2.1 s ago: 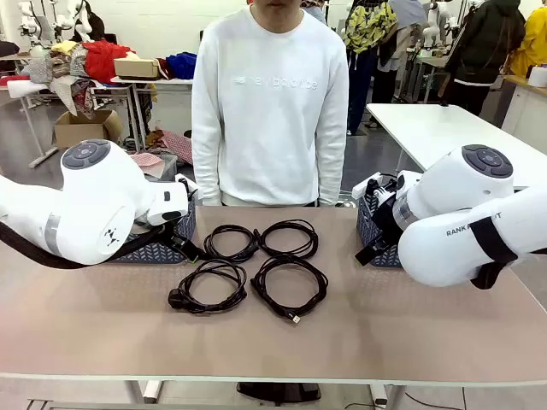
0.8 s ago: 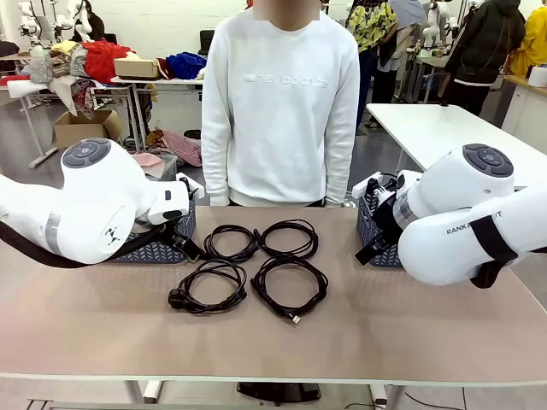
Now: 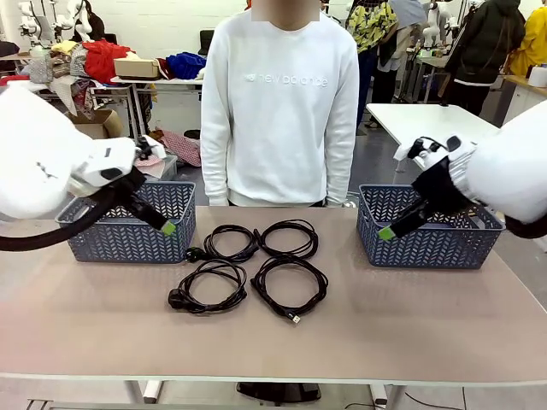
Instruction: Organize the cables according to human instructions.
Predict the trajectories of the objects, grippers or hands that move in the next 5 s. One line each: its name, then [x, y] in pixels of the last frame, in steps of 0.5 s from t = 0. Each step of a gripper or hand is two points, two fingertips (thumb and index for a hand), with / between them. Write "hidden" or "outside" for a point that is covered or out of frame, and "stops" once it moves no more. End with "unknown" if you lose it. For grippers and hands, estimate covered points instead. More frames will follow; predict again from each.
hand on the left: outside outside outside outside outside [238, 194]/[235, 200] [231, 156]/[230, 163] [156, 181]/[141, 197] [159, 183]/[145, 202] stops
robot's left gripper: [172, 232]/[152, 215] [143, 223]/[128, 208] [131, 220]/[116, 206] [132, 222]/[117, 207] [132, 222]/[117, 208] [132, 222]/[117, 207] [132, 222]/[117, 207] [132, 222]/[117, 207] [132, 222]/[117, 207] [132, 222]/[117, 208] [146, 225]/[132, 207]
robot's right gripper: [400, 219]/[381, 236] [416, 209]/[400, 223] [420, 209]/[405, 222] stops

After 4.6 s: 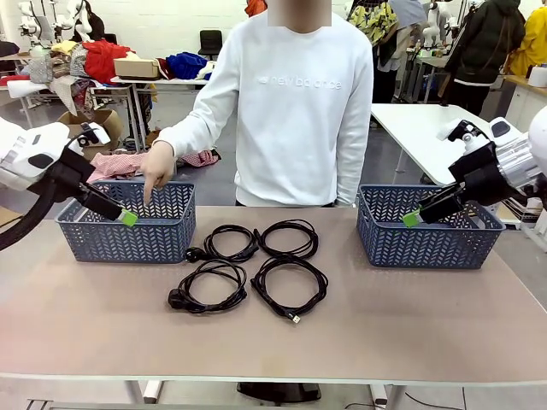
hand on the left: [159, 185]/[145, 206] [162, 184]/[148, 205] [164, 183]/[151, 203] [167, 182]/[154, 202] [170, 180]/[157, 201] [173, 179]/[160, 200] [172, 179]/[159, 200] [168, 179]/[155, 200] stops
robot's left gripper: [132, 222]/[117, 208] [154, 228]/[142, 208] [192, 262]/[191, 233] [202, 287]/[205, 257] [202, 288]/[205, 258] [201, 294]/[204, 265] [204, 311]/[209, 280] [208, 319]/[213, 289] [208, 323]/[214, 292] [208, 326]/[214, 295] [210, 324]/[214, 303]

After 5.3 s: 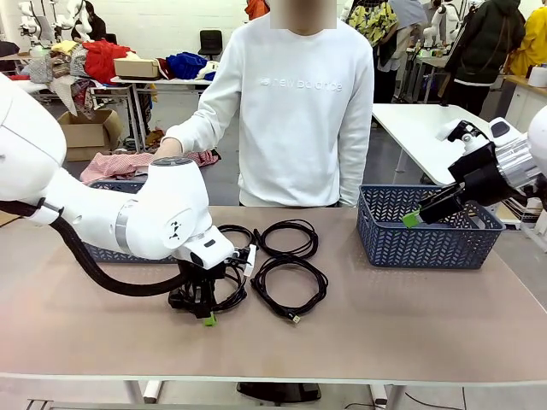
coiled black power cable: [209, 288] [209, 290] [212, 284] [211, 239] [185, 199] [163, 189] [165, 190] [163, 192] [147, 194] [143, 208] [141, 225]
hand on the left: [164, 180]/[151, 201] [164, 180]/[151, 201] [205, 149]/[195, 162] outside [238, 208]/[235, 220] stops
robot's left gripper: [212, 321]/[214, 309] [214, 315]/[214, 313] [215, 309]/[216, 304] [214, 263]/[215, 258] [192, 220]/[192, 215] [169, 207]/[169, 202] [171, 208]/[170, 204] [170, 209]/[170, 205] [150, 211]/[151, 206] [145, 208]/[146, 204] [143, 213]/[144, 205]

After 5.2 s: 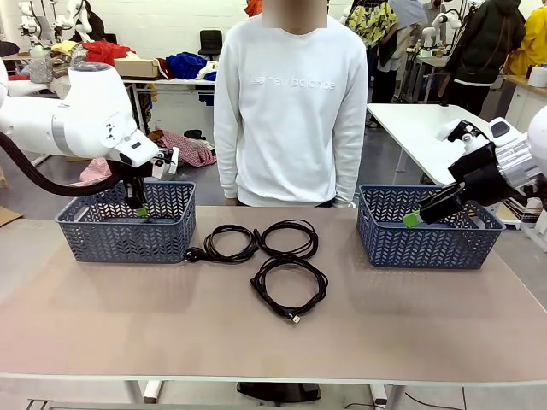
hand on the left: [238, 208]/[234, 220] [238, 208]/[234, 220] [238, 208]/[234, 220] [238, 208]/[234, 220] [237, 209]/[233, 221] [233, 209]/[230, 221] [228, 209]/[225, 221] [223, 209]/[220, 221] [219, 210]/[215, 222] [215, 210]/[211, 222] [211, 210]/[207, 222]
hand on the right: outside outside outside outside outside outside outside outside outside [326, 201]/[335, 213] [377, 170]/[397, 185]
robot's left gripper: [141, 214]/[143, 202] [139, 216]/[141, 193] [140, 212]/[141, 190] [141, 209]/[142, 187] [154, 205]/[153, 183] [171, 220]/[165, 196] [184, 249]/[180, 221] stops

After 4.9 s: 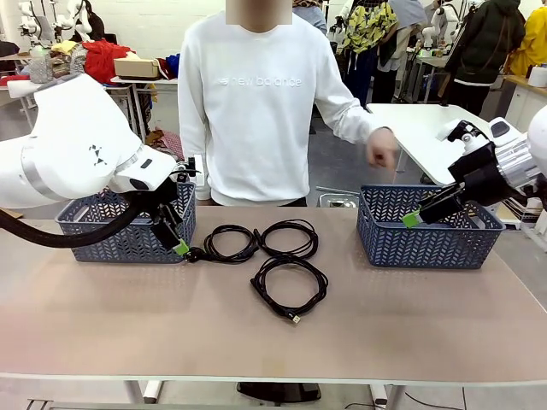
hand on the left: [211, 210]/[208, 222] [209, 210]/[206, 222] [213, 210]/[209, 222] [218, 211]/[215, 223] [223, 211]/[220, 223] stops
hand on the right: [373, 166]/[393, 179] [392, 189]/[410, 206] [395, 190]/[413, 206] outside outside outside outside outside outside outside outside
robot's right gripper: [421, 208]/[405, 222] [421, 208]/[405, 222] [419, 210]/[403, 224] [386, 221]/[368, 238] [351, 233]/[332, 253] [332, 241]/[312, 261] [332, 241]/[312, 261] [327, 246]/[307, 266] [301, 261]/[279, 281] [288, 273]/[267, 295] [281, 282]/[260, 304]

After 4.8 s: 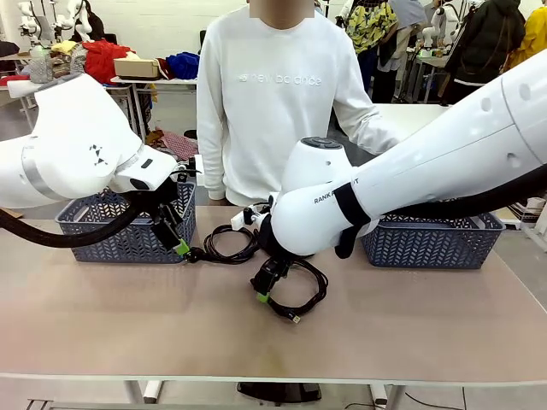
coiled black USB cable: [290, 287] [290, 287] [290, 287] [290, 287] [285, 286] [278, 285] [287, 278] [318, 246] [356, 212] [385, 203] [387, 203]
robot's right gripper: [282, 278]/[261, 300] [280, 287]/[259, 309] [279, 291]/[258, 314] [277, 297]/[261, 315] [270, 303]/[265, 309] [269, 305]/[266, 308] [277, 303]/[275, 306] [318, 268]/[317, 272] [363, 229]/[363, 233] [394, 219]/[394, 222] [392, 219]/[392, 223]

